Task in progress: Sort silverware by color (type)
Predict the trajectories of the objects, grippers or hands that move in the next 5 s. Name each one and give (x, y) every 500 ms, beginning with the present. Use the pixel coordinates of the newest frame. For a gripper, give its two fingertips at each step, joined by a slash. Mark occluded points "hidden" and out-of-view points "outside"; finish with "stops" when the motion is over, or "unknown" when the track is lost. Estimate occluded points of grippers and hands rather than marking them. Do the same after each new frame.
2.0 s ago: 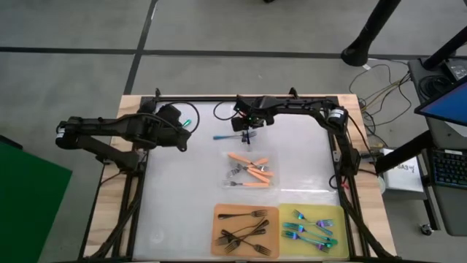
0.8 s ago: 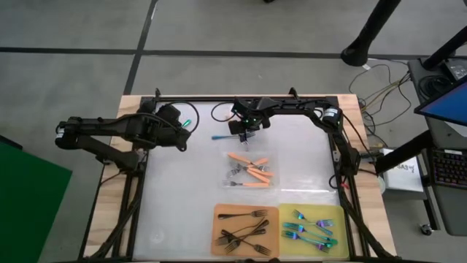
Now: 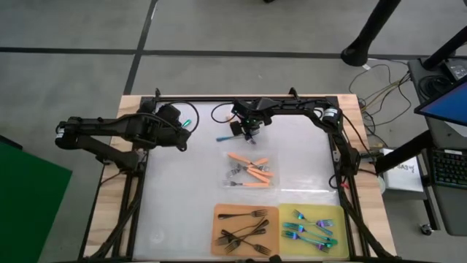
black fork: (242, 128) (245, 123) (242, 148) (249, 194) (250, 218) (249, 227) (248, 235) stops
robot's left gripper: (173, 112)/(177, 115) (173, 112)/(177, 115) (169, 112)/(173, 115) (165, 116)/(169, 119) (172, 120)/(175, 123) (175, 127)/(179, 130) (175, 126)/(178, 129) (174, 122)/(177, 126) (173, 116)/(176, 118) (170, 108)/(174, 110) (167, 101)/(172, 103)
robot's right gripper: (249, 127)/(249, 127) (245, 118)/(246, 118) (235, 143)/(235, 143) (247, 198)/(247, 198) (247, 223)/(247, 223) (246, 226)/(246, 225) (243, 221)/(243, 218) (230, 150)/(231, 148) (238, 126)/(241, 123) (244, 125)/(247, 122) (244, 129)/(248, 126)

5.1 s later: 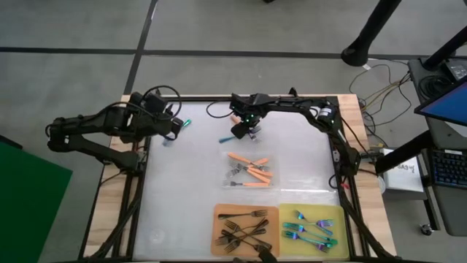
orange-handled fork: (244, 128) (245, 128) (246, 132) (246, 137) (249, 163) (251, 164) stops
robot's left gripper: (167, 101)/(172, 103) (167, 101)/(172, 104) (168, 101)/(172, 104) (167, 101)/(171, 104) (163, 102)/(168, 105) (161, 103)/(165, 106) (163, 104)/(167, 106) (167, 106)/(172, 108) (159, 100)/(164, 102) (153, 96)/(157, 98) (152, 96)/(156, 98)
robot's right gripper: (244, 129)/(248, 126) (246, 126)/(247, 125) (241, 118)/(242, 117) (244, 131)/(244, 130) (247, 162)/(247, 161) (251, 167)/(252, 165) (249, 163)/(250, 159) (241, 134)/(241, 131) (243, 132)/(242, 127) (244, 133)/(242, 128) (244, 131)/(244, 130)

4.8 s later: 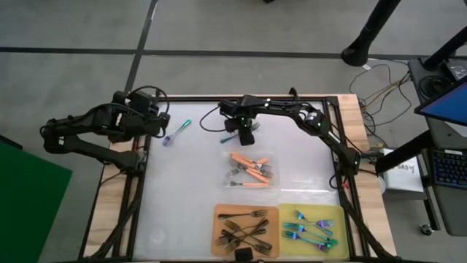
iridescent fork: (240, 134) (240, 131) (253, 133) (266, 144) (280, 179) (294, 207) (305, 219) (307, 222) stops
robot's left gripper: (152, 96)/(156, 98) (152, 96)/(156, 98) (152, 96)/(156, 98) (152, 97)/(157, 100) (155, 100)/(160, 102) (160, 103)/(164, 105) (161, 104)/(165, 106) (161, 104)/(165, 107) (162, 107)/(166, 110) (165, 121)/(168, 125) (166, 130)/(170, 133)
robot's right gripper: (244, 132)/(244, 129) (244, 130)/(244, 130) (254, 129)/(254, 129) (269, 141)/(269, 141) (278, 181)/(278, 181) (297, 213)/(297, 213) (310, 223)/(310, 223) (311, 227)/(311, 226) (313, 230)/(313, 227) (309, 231)/(311, 225) (289, 204)/(291, 199)

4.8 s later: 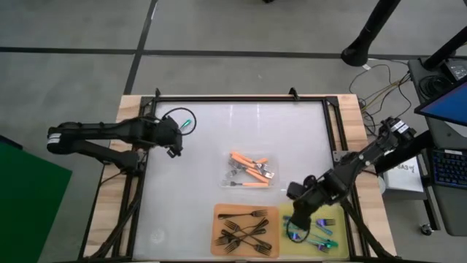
iridescent fork: (177, 133) (177, 133) (177, 133) (177, 133) (176, 133) (175, 132) (174, 131) (177, 126) (197, 127) (213, 129) (219, 128)
robot's left gripper: (169, 130)/(172, 133) (164, 131)/(167, 134) (171, 132)/(174, 135) (168, 134)/(171, 137) (168, 131)/(171, 133) (169, 132)/(172, 134) (170, 132)/(170, 132) (174, 130)/(174, 130) (200, 129)/(200, 130) (211, 129)/(211, 129) (219, 127)/(219, 127)
robot's right gripper: (297, 216)/(298, 211) (282, 192)/(284, 187) (279, 185)/(281, 180) (279, 185)/(281, 180) (279, 185)/(280, 181) (278, 185)/(280, 181) (278, 185)/(280, 181) (278, 185)/(280, 181) (258, 163)/(260, 160) (238, 132)/(239, 130) (239, 117)/(242, 117)

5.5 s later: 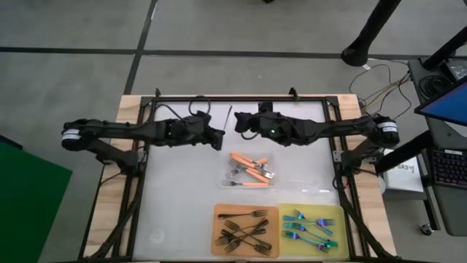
iridescent fork: (225, 127) (228, 131) (231, 131) (231, 131) (232, 131) (237, 139) (243, 152) (251, 153) stops
robot's left gripper: (224, 132)/(224, 132) (227, 135)/(227, 135) (229, 136)/(229, 136) (230, 136)/(230, 136) (231, 137)/(231, 137) (232, 136)/(232, 136) (229, 131)/(229, 132) (229, 138)/(229, 138) (218, 140)/(218, 140) (204, 128)/(204, 128) (194, 120)/(194, 120)
robot's right gripper: (236, 113)/(241, 113) (236, 113)/(241, 112) (238, 110)/(243, 110) (239, 109)/(244, 109) (240, 107)/(244, 107) (238, 110)/(242, 110) (234, 116)/(235, 116) (234, 129)/(234, 129) (246, 150)/(247, 149) (247, 157)/(248, 154) (250, 154)/(250, 149)

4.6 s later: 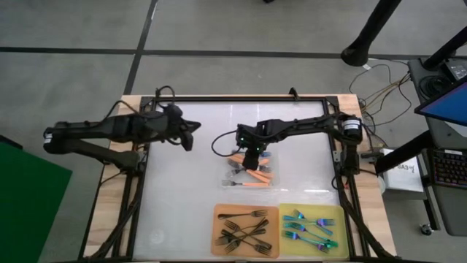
iridescent fork: (251, 153) (251, 151) (251, 150) (252, 150) (252, 150) (251, 149) (252, 150) (253, 154) (264, 173) (295, 209) (316, 230)
robot's left gripper: (200, 125)/(200, 125) (194, 120)/(194, 120) (196, 121)/(196, 121) (196, 121)/(196, 121) (196, 121)/(196, 121) (196, 121)/(196, 121) (196, 122)/(196, 122) (196, 122)/(196, 122) (200, 125)/(200, 125) (198, 124)/(198, 124) (187, 121)/(187, 121)
robot's right gripper: (248, 155)/(249, 152) (250, 152)/(251, 148) (252, 153)/(252, 151) (252, 150)/(253, 148) (250, 149)/(250, 146) (251, 151)/(251, 148) (251, 153)/(251, 153) (249, 148)/(249, 148) (252, 181)/(252, 181) (288, 221)/(288, 221) (313, 230)/(313, 230)

